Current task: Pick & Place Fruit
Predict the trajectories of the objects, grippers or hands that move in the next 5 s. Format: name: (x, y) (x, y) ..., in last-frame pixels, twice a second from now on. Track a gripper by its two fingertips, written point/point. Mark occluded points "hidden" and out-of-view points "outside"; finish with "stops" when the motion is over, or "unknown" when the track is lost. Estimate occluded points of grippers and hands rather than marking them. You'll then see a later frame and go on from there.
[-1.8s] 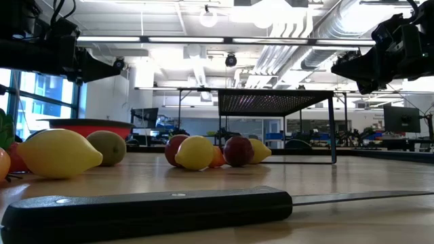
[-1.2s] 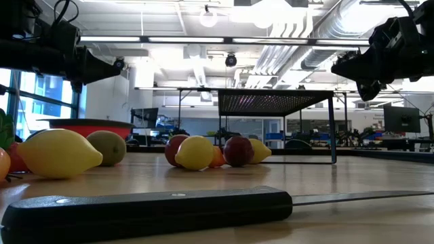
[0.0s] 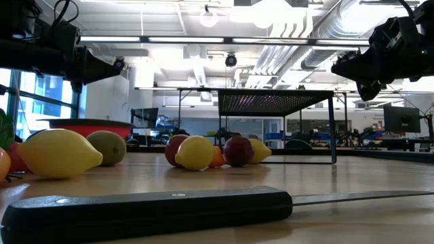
robot's left gripper: (120, 78)/(120, 77) (120, 78)/(120, 77) (120, 74)/(120, 73) (119, 73)/(119, 73) (119, 73)/(119, 72) (119, 74)/(119, 74) (119, 76)/(118, 75) (118, 76)/(118, 76) (118, 60)/(118, 59) (122, 54)/(122, 54) (138, 54)/(138, 54)

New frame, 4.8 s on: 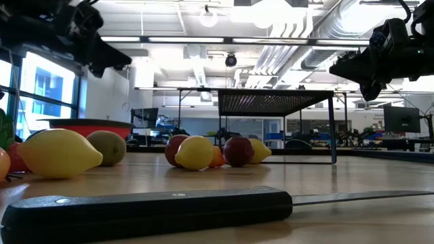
robot's left gripper: (132, 61)/(132, 61) (132, 29)/(132, 29) (120, 21)/(120, 21) (121, 24)/(121, 24) (126, 27)/(126, 27) (127, 52)/(125, 51) (134, 68)/(121, 64) (133, 82)/(118, 81) (117, 115)/(94, 123) (118, 128)/(97, 133) (122, 130)/(99, 131)

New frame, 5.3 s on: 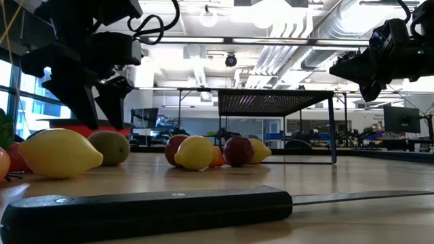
brown kiwi: (108, 148) (109, 148) (109, 148) (112, 144) (118, 135) (124, 125) (132, 101) (140, 75) (136, 65) (116, 78) (100, 99)
robot's left gripper: (121, 131)/(97, 130) (116, 150)/(90, 155) (121, 151)/(96, 155) (118, 151)/(98, 154) (118, 151)/(102, 154) (131, 135)/(119, 136) (143, 85)/(135, 87) (154, 47)/(153, 47) (137, 69)/(142, 72) (112, 75)/(123, 79) (90, 94)/(101, 100)

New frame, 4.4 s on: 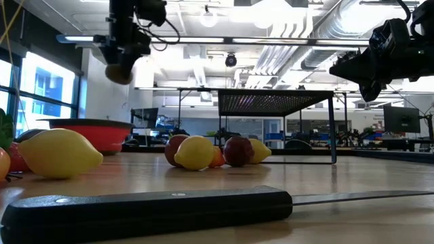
brown kiwi: (119, 74) (103, 95) (92, 115) hidden hidden hidden hidden hidden hidden hidden hidden
robot's left gripper: (115, 74)/(125, 79) (95, 88)/(106, 94) (92, 117)/(104, 123) (92, 126)/(104, 132) (94, 127)/(107, 133) (93, 126)/(109, 134) (97, 122)/(105, 128) (122, 95)/(127, 97) (144, 72)/(145, 71) (158, 43)/(158, 42) (160, 41)/(160, 40)

